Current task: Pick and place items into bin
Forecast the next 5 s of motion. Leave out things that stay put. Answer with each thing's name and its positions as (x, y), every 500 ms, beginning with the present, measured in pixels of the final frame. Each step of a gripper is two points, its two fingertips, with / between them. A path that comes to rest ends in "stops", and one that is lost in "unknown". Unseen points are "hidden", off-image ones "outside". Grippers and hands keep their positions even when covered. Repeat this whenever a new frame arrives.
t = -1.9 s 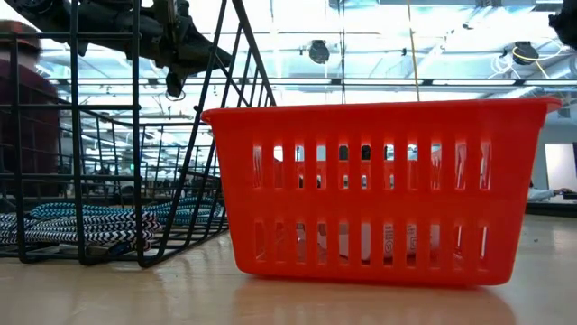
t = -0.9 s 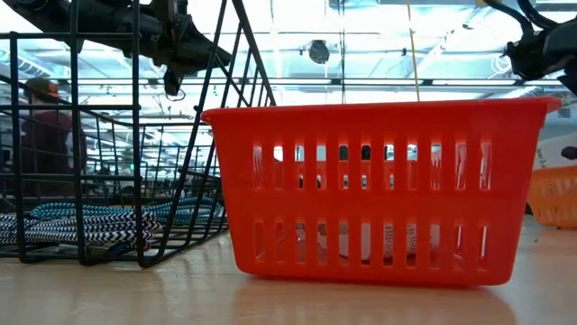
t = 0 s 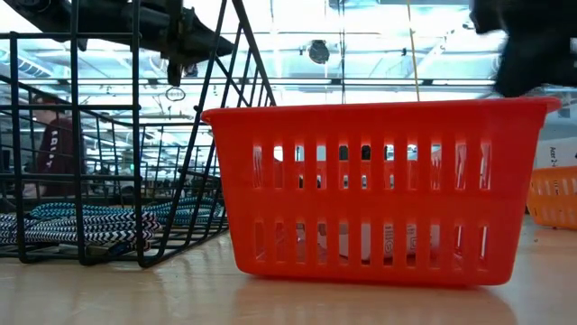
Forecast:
robot's left gripper: (236, 50)/(236, 47) (237, 45)/(237, 42) (236, 45)/(236, 41) (236, 44)/(236, 41) (236, 45)/(236, 42) (231, 78)/(232, 75) (228, 84)/(228, 81) (244, 116)/(245, 114) (268, 156)/(269, 154) (287, 179)/(288, 178) (306, 182)/(307, 181)
robot's right gripper: (505, 80)/(510, 96) (404, 46)/(404, 53) (393, 159)/(393, 159) (396, 211)/(396, 211) (377, 214)/(377, 214) (357, 207)/(357, 207) (331, 186)/(331, 186) (333, 121)/(337, 132) (351, 140)/(361, 152) (336, 155)/(347, 171) (341, 167)/(353, 181)

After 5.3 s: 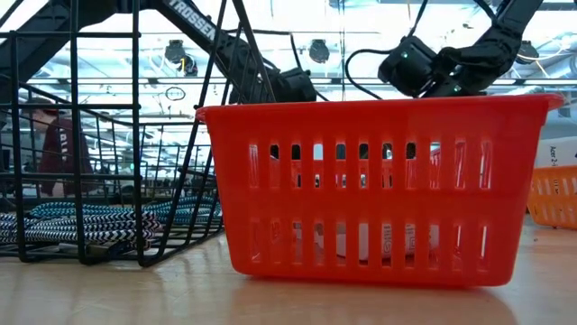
black wire basket: (124, 147) (124, 147) (124, 147) (124, 147) (124, 147) (124, 147) (120, 146) (114, 145) stops
robot's left gripper: (306, 195)/(307, 194) (312, 204)/(313, 203) (302, 213)/(303, 212) (305, 212)/(306, 211) (303, 211)/(304, 210) (300, 202)/(301, 201) (298, 197)/(298, 197) (301, 189)/(302, 189) (310, 185)/(310, 184) (313, 209)/(313, 209) (310, 211)/(311, 211)
robot's right gripper: (350, 178)/(363, 191) (353, 188)/(367, 201) (321, 179)/(332, 195) (309, 146)/(315, 165) (306, 138)/(311, 156) (306, 135)/(309, 147) (305, 131)/(308, 143) (302, 116)/(303, 129) (339, 169)/(345, 177) (362, 193)/(370, 200) (325, 143)/(330, 153)

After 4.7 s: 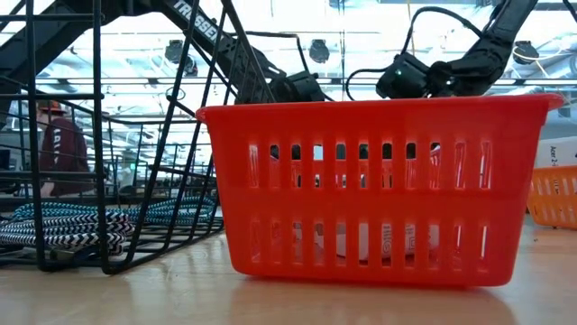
robot's left gripper: (311, 210)/(312, 210) (309, 212)/(310, 212) (309, 213)/(309, 213) (307, 215)/(307, 215) (316, 208)/(317, 208) (301, 190)/(302, 190) (301, 209)/(302, 209) (306, 216)/(307, 216) (307, 216)/(308, 216) (306, 215)/(307, 215) (300, 217)/(301, 217)
robot's right gripper: (361, 195)/(369, 202) (332, 158)/(337, 166) (375, 207)/(378, 209) (330, 193)/(337, 203) (313, 166)/(318, 177) (351, 185)/(357, 191) (353, 209)/(360, 215) (326, 190)/(331, 197) (324, 187)/(329, 193) stops

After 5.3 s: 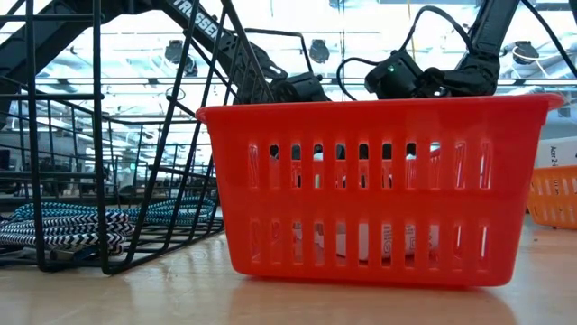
robot's left gripper: (298, 218)/(299, 218) (277, 211)/(278, 212) (277, 189)/(278, 190) (278, 115)/(278, 114) (233, 63)/(233, 62) (215, 72)/(215, 71) (194, 63)/(194, 61) (187, 69)/(186, 67) stops
robot's right gripper: (323, 186)/(328, 192) (323, 186)/(328, 192) (328, 192)/(333, 198) (335, 202)/(341, 208) (342, 190)/(346, 195) (328, 80)/(328, 82) (319, 63)/(320, 67) (316, 74)/(333, 101) (293, 98)/(314, 126) (309, 119)/(335, 142) (301, 141)/(328, 164)

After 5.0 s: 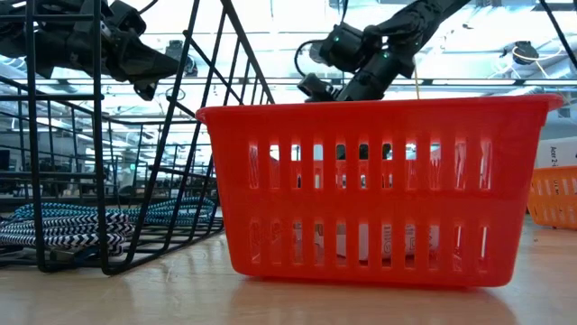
white cardboard box: hidden hidden hidden hidden (491, 87) (512, 98) (537, 112) (563, 126) hidden hidden hidden
robot's left gripper: (184, 68)/(182, 66) (183, 68)/(182, 66) (183, 66)/(181, 64) (183, 67)/(181, 64) (183, 66)/(182, 64) (186, 68)/(184, 66) (186, 67)/(185, 65) (186, 65)/(185, 62) (187, 67)/(186, 65) (185, 52)/(183, 49) (182, 73)/(180, 71)
robot's right gripper: (301, 141)/(328, 164) (301, 162)/(328, 183) (310, 176)/(314, 178) (334, 127)/(337, 130) (462, 76)/(465, 79) (554, 56)/(556, 59) outside outside outside (561, 62)/(569, 79) outside

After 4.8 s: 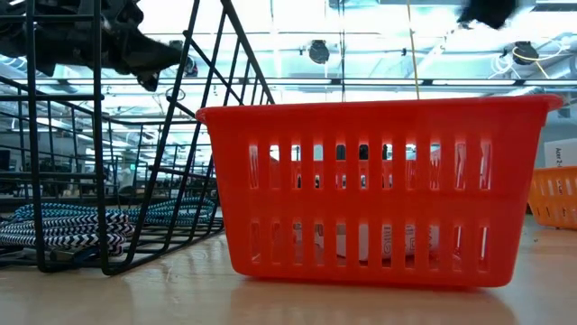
robot's left gripper: (186, 56)/(184, 54) (158, 54)/(154, 52) (154, 27)/(152, 24) (138, 48)/(135, 45) (139, 53)/(137, 50) (141, 65)/(138, 62) stops
robot's right gripper: outside/(462, 18) outside/(427, 29) outside/(477, 24) (489, 27)/(465, 51) (471, 58)/(450, 78) (476, 60)/(453, 80) stops

